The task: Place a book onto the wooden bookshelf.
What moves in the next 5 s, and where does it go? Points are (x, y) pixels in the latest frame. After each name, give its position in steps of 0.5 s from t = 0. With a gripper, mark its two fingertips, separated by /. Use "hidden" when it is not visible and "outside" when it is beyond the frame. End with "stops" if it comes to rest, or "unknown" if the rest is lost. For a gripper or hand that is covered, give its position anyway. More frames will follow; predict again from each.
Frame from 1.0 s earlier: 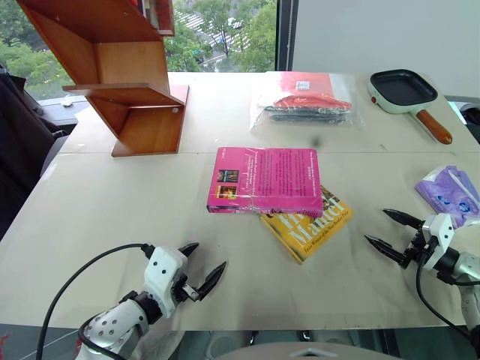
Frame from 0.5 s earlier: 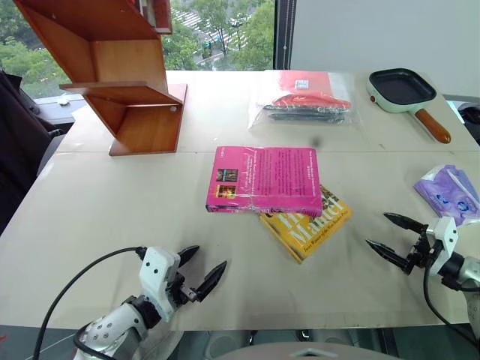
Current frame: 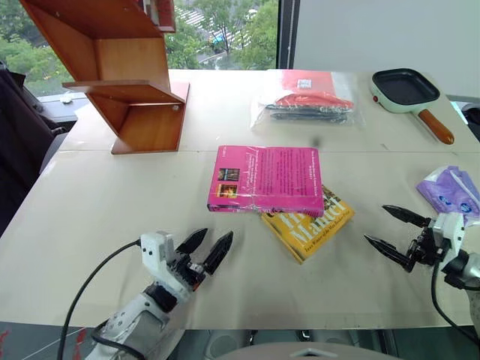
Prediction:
pink book: (265, 179) (268, 179) (274, 179) (281, 180) (285, 175) (301, 151) (233, 54) (197, 57) (195, 39) (145, 45) (118, 57)
left gripper: (208, 228)/(233, 231) (216, 205)/(226, 219) (224, 192)/(229, 212) (231, 181)/(238, 202) (244, 163)/(245, 180) (259, 133)/(258, 146) (239, 38)/(223, 31) (191, 58)/(186, 39) (192, 43)/(187, 23) (156, 52)/(154, 31) (144, 62)/(143, 42)
right gripper: (382, 205)/(364, 235) (398, 215)/(386, 258) (412, 215)/(400, 264) (429, 211)/(411, 259) (431, 210)/(407, 258) (419, 193)/(399, 240) (401, 157)/(389, 196) (384, 138)/(378, 171) (373, 136)/(369, 169) (373, 123)/(368, 156) (365, 112)/(362, 143)

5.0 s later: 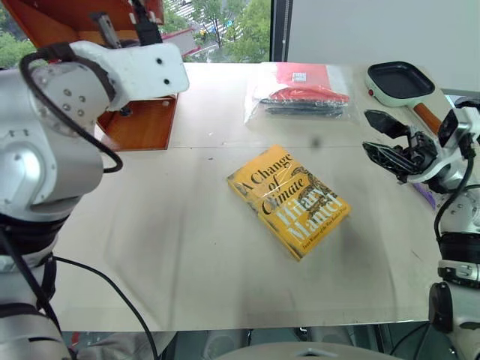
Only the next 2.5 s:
pink book: (118, 57) (99, 63) (89, 66) (93, 70) (98, 71) (101, 71)
left gripper: (144, 62)/(143, 42) (139, 65)/(143, 43) (139, 69)/(149, 45) (121, 77)/(138, 36) (113, 77)/(116, 22) (131, 95)/(120, 31)
right gripper: (365, 112)/(362, 143) (354, 108)/(353, 137) (354, 106)/(352, 137) (353, 106)/(350, 137) (356, 103)/(353, 133) (359, 103)/(356, 131)

